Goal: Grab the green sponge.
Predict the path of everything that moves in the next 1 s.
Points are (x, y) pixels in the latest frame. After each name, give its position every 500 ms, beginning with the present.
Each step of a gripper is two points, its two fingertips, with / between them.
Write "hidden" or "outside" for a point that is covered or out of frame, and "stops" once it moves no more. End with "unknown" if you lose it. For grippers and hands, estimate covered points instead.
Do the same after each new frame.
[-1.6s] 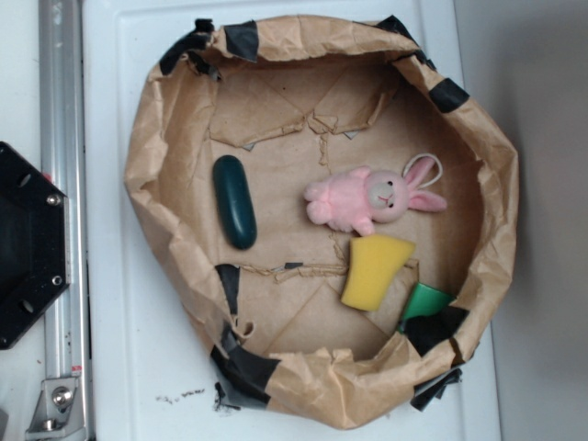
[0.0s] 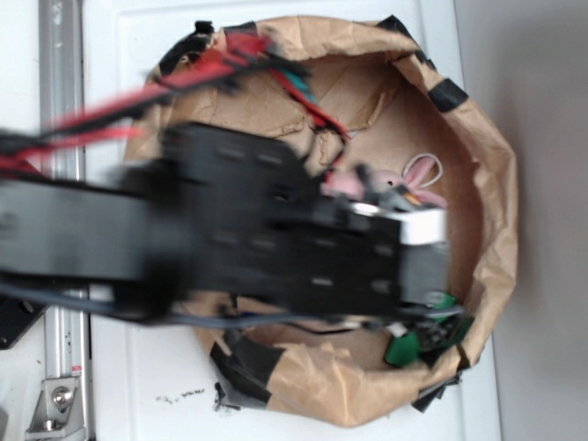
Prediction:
black robot gripper: (369, 187)/(430, 338) (399, 195)/(437, 334) (391, 203)/(415, 333)

